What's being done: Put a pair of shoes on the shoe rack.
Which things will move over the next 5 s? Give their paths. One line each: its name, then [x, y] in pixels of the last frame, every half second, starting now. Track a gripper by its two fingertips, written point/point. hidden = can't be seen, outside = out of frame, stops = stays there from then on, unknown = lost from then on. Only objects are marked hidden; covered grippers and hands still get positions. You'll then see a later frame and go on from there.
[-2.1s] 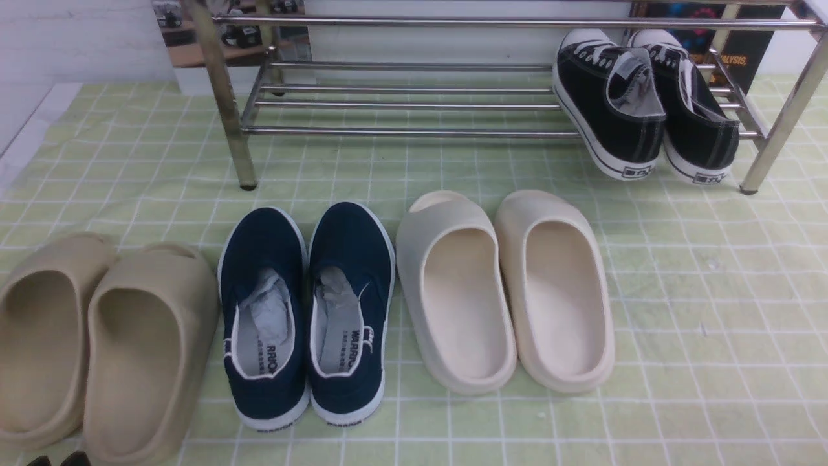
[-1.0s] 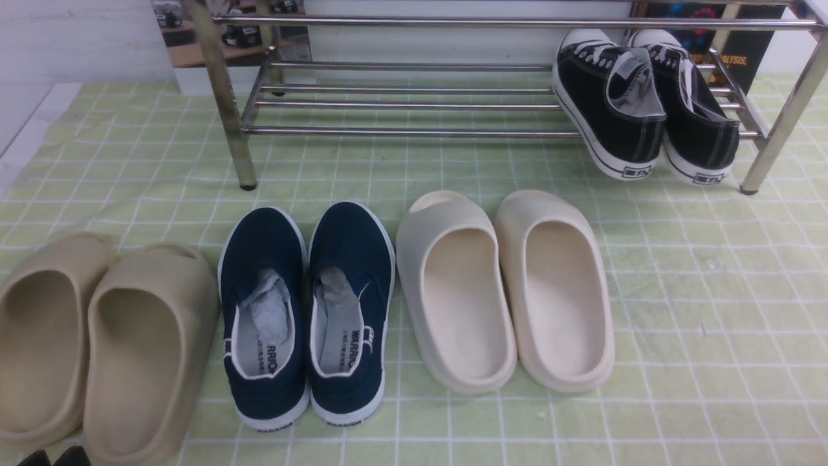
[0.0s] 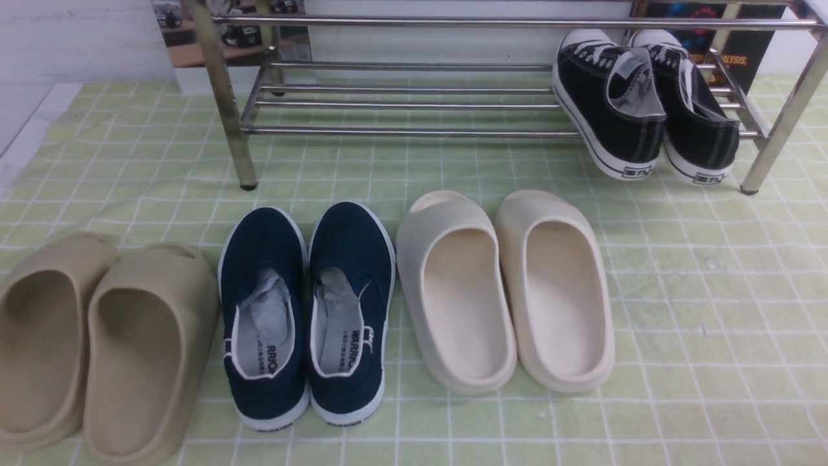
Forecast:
navy slip-on shoe: [264, 317] [264, 317] [266, 317] [273, 303] [302, 234] [330, 164] [355, 106] [362, 93] stops
navy slip-on shoe: [349, 312] [349, 312] [349, 312] [349, 312] [349, 312] [349, 312] [349, 312] [349, 312] [349, 312] [342, 311] [349, 275]
robot's left gripper: outside [136, 275]/[137, 275] [231, 323]/[268, 317] [255, 332]/[259, 331] [237, 210]/[241, 210] [312, 109]/[315, 109] [344, 79]/[347, 78] [344, 70]/[348, 68] [274, 84]/[318, 75] [315, 313]/[357, 311] [297, 297]/[298, 297]

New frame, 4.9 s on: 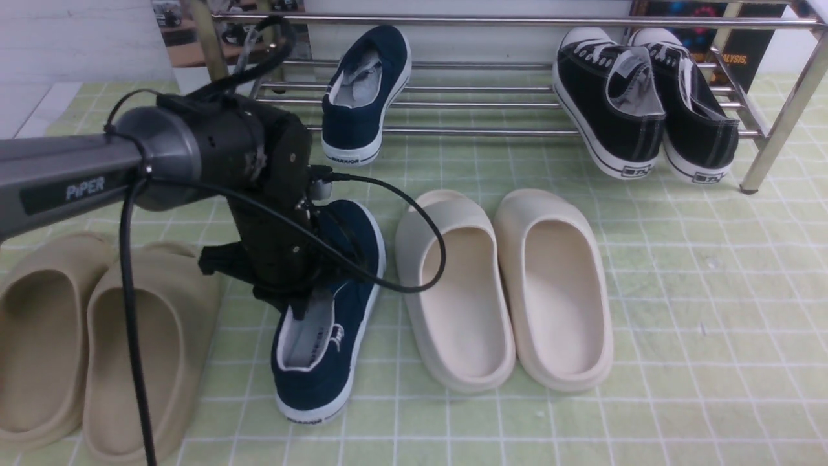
navy slip-on shoe: [327, 311] [410, 177] [441, 121] [448, 108] [450, 106] stops
robot's left gripper: [308, 310]/[309, 310] [395, 163]/[395, 163] [424, 120]/[425, 120] [423, 87]/[442, 86] [412, 76]/[437, 74] [464, 159]/[464, 159] [472, 162]/[472, 162] [432, 122]/[432, 122] [258, 136]/[259, 136] [177, 367]/[177, 367] [146, 420]/[146, 420]

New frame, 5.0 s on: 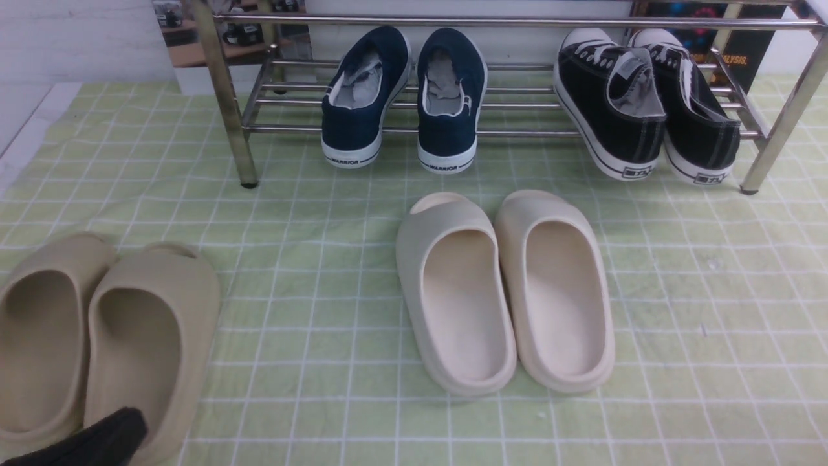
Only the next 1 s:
robot's left gripper: [143, 422]/[143, 422] outside outside

